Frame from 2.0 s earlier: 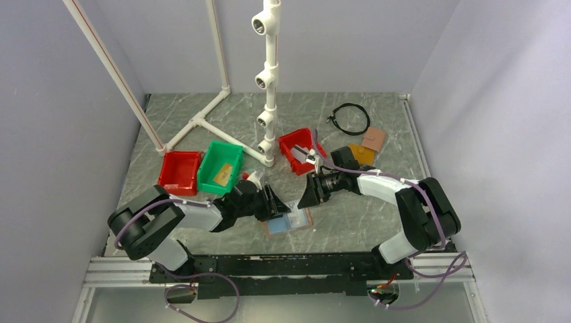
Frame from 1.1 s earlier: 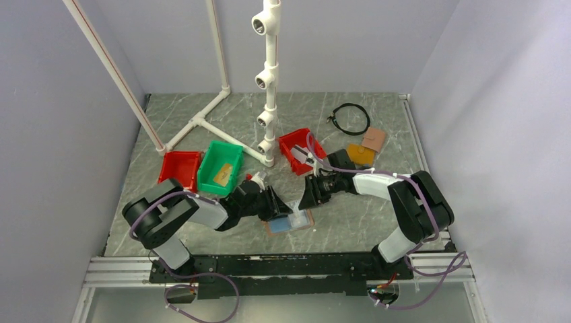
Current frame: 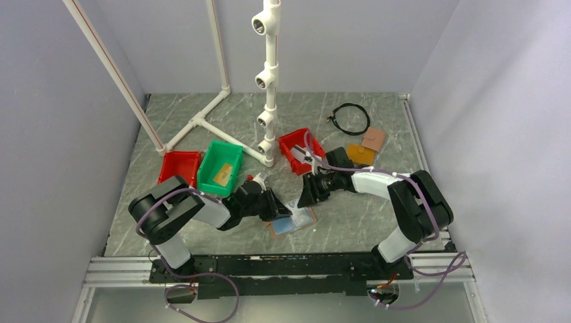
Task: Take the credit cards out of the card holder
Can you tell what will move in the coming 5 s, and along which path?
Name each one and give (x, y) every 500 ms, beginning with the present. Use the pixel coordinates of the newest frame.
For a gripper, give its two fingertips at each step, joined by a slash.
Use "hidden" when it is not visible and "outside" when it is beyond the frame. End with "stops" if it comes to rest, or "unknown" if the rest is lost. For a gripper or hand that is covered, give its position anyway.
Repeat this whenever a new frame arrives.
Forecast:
silver credit card: (298, 211) (298, 211) (298, 211) (298, 211) (297, 211) (297, 211) (295, 210) (293, 210) (291, 208) (291, 200) (291, 198)
robot's left gripper: (289, 214)/(291, 213) (289, 214)/(291, 213) (289, 214)/(292, 212) (289, 214)/(293, 212) (290, 214)/(290, 214) (290, 213)/(290, 213) (289, 212)/(289, 212) (289, 211)/(289, 211) (289, 208)/(289, 208) (289, 202)/(289, 202) (290, 202)/(290, 202)

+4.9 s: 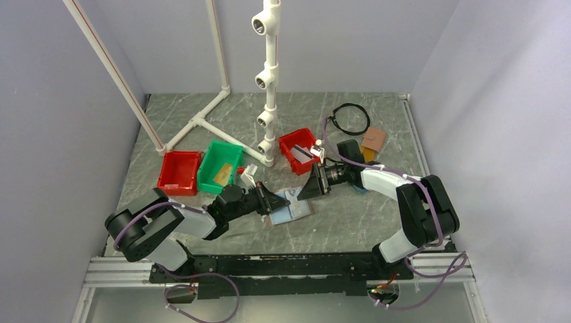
silver credit card: (291, 199) (292, 195) (293, 193) (295, 194) (293, 199) (292, 205) (292, 209) (293, 208) (285, 206) (276, 205) (277, 204)
robot's left gripper: (289, 202)/(289, 202) (290, 200)/(292, 200) (292, 198)/(295, 197) (294, 198)/(294, 198) (286, 199)/(286, 199) (280, 207)/(280, 207) (285, 209)/(285, 209) (287, 207)/(287, 207) (278, 202)/(278, 202) (268, 204)/(268, 204) (270, 202)/(270, 202)
robot's right gripper: (297, 198)/(300, 198) (298, 197)/(298, 197) (299, 195)/(299, 195) (300, 196)/(300, 196) (303, 198)/(302, 196) (307, 202)/(306, 191) (304, 212)/(302, 204) (304, 211)/(303, 209) (303, 209)/(303, 209) (304, 208)/(303, 208) (304, 210)/(308, 205)

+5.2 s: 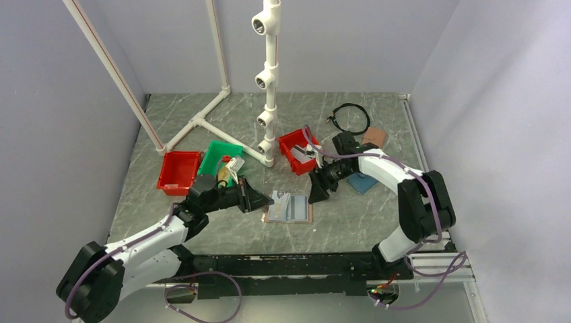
silver credit card: (280, 203) (289, 205) (298, 207) (304, 186) (312, 149) (309, 136) (305, 143) (304, 150) (302, 154) stops
robot's left gripper: (273, 201)/(273, 201) (286, 204)/(286, 204) (295, 202)/(295, 202) (278, 194)/(290, 197) (258, 201)/(271, 202) (253, 208)/(268, 207) (252, 208)/(268, 208) (253, 207)/(269, 208) (260, 208)/(276, 208) (271, 203)/(289, 202) (277, 206)/(293, 206)
robot's right gripper: (309, 202)/(314, 193) (308, 203)/(307, 191) (306, 198)/(306, 198) (313, 185)/(313, 185) (320, 145)/(320, 145) (314, 130)/(314, 130) (308, 139)/(308, 139) (312, 137)/(316, 134) (317, 179)/(320, 163) (320, 202)/(320, 186) (313, 206)/(314, 194)

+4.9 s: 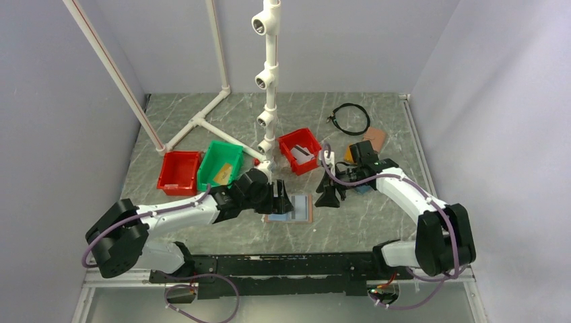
robot's left gripper: (276, 207)/(292, 208) (282, 206)/(295, 206) (283, 207)/(294, 207) (283, 209)/(292, 209) (284, 210)/(294, 209) stops
robot's right gripper: (315, 205)/(316, 192) (309, 203)/(310, 198) (306, 199)/(307, 197) (305, 197)/(308, 196) (303, 200)/(307, 199) (303, 201)/(307, 201) (301, 203)/(306, 202) (298, 204)/(301, 204) stops

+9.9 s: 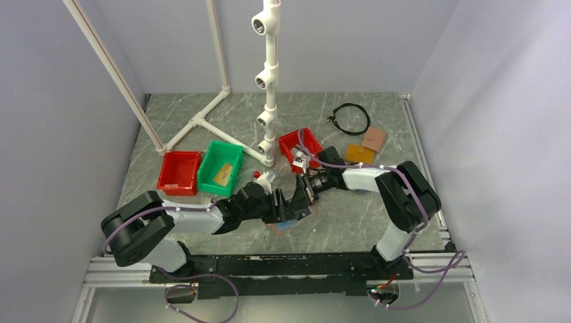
brown card holder with blue sleeves: (291, 211) (291, 211) (290, 210) (289, 207) (290, 204) (293, 202) (291, 203) (282, 203) (273, 210) (270, 218) (271, 220)
silver credit card: (285, 211) (285, 211) (284, 210) (286, 207) (288, 204) (290, 203) (293, 203) (294, 202) (300, 191) (307, 164) (310, 138)
robot's left gripper: (287, 216)/(297, 215) (280, 217)/(282, 217) (281, 214)/(281, 214) (288, 212)/(288, 212) (288, 210)/(288, 210) (288, 209)/(288, 209) (289, 208)/(289, 208) (281, 205)/(281, 205) (274, 207)/(274, 207) (271, 214)/(271, 214) (272, 216)/(272, 216)
robot's right gripper: (287, 210)/(289, 210) (290, 206)/(292, 205) (294, 207)/(295, 205) (296, 206)/(296, 203) (298, 205)/(297, 202) (299, 203)/(298, 201) (297, 203)/(297, 203) (298, 202)/(298, 202) (303, 195)/(303, 195) (313, 165)/(313, 165) (313, 140)/(313, 140)

